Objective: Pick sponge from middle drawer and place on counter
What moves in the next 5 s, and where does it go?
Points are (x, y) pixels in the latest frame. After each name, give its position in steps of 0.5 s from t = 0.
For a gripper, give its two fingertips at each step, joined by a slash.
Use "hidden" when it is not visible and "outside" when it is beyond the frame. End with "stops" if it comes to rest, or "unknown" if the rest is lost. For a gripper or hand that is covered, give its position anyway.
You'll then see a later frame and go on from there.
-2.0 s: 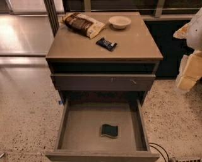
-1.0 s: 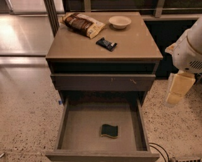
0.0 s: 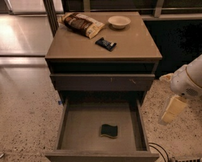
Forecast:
robot gripper with yellow fingers: (162, 123)/(160, 78) (158, 123)/(156, 80) (149, 129)/(151, 87) (138, 137)/(143, 96) (128, 142)/(134, 103) (122, 144)/(129, 107) (120, 147)/(127, 110) (116, 146)/(122, 113) (112, 147)/(117, 117) (110, 146)/(116, 118) (103, 145)/(110, 120)

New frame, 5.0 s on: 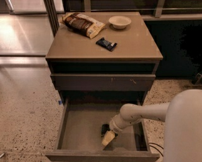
green and yellow sponge: (110, 131) (110, 131) (110, 131) (110, 131) (110, 131) (111, 130) (111, 129) (111, 129) (112, 130) (110, 122) (110, 111)
robot gripper with yellow fingers: (103, 145)/(110, 120) (101, 142)/(108, 119) (101, 142)/(107, 119) (102, 142)/(108, 121) (103, 141)/(108, 123) (105, 134)/(108, 125) (105, 132)/(108, 127) (105, 132)/(108, 127) (106, 132)/(108, 127) (104, 125)/(106, 118) (104, 114)/(104, 106)

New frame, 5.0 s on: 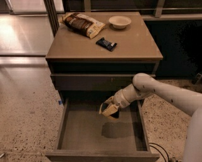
green and yellow sponge: (110, 111) (109, 108) (108, 96) (110, 84) (110, 82) (115, 78) (122, 72) (120, 61) (118, 55) (116, 51) (114, 47)
robot gripper with yellow fingers: (104, 114)/(104, 106) (103, 111)/(103, 102) (103, 97)/(103, 89) (104, 85)/(104, 77) (104, 83)/(104, 75) (110, 79)/(109, 71) (116, 73)/(115, 64) (115, 62)/(114, 53) (113, 55)/(112, 46) (111, 51)/(110, 42) (110, 46)/(108, 38)

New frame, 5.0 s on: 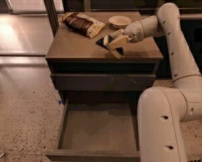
green and yellow sponge: (114, 47) (114, 37) (118, 37) (133, 34) (156, 25) (161, 18) (146, 11) (144, 16) (143, 21) (139, 24) (136, 27)
robot gripper with yellow fingers: (110, 46)/(108, 38) (110, 37)/(109, 28) (113, 37)/(113, 28) (127, 34)/(128, 25) (149, 23)/(150, 14) (154, 15)/(156, 6) (138, 9)/(140, 1) (136, 16)/(138, 6) (134, 22)/(136, 11) (130, 25)/(133, 15) (127, 28)/(130, 18)

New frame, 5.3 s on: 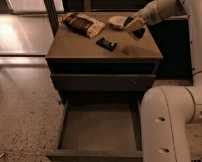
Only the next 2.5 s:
green and yellow sponge: (133, 28) (134, 39) (132, 48) stops
robot gripper with yellow fingers: (124, 29)/(128, 20) (126, 40)/(129, 32) (123, 49)/(127, 42) stops

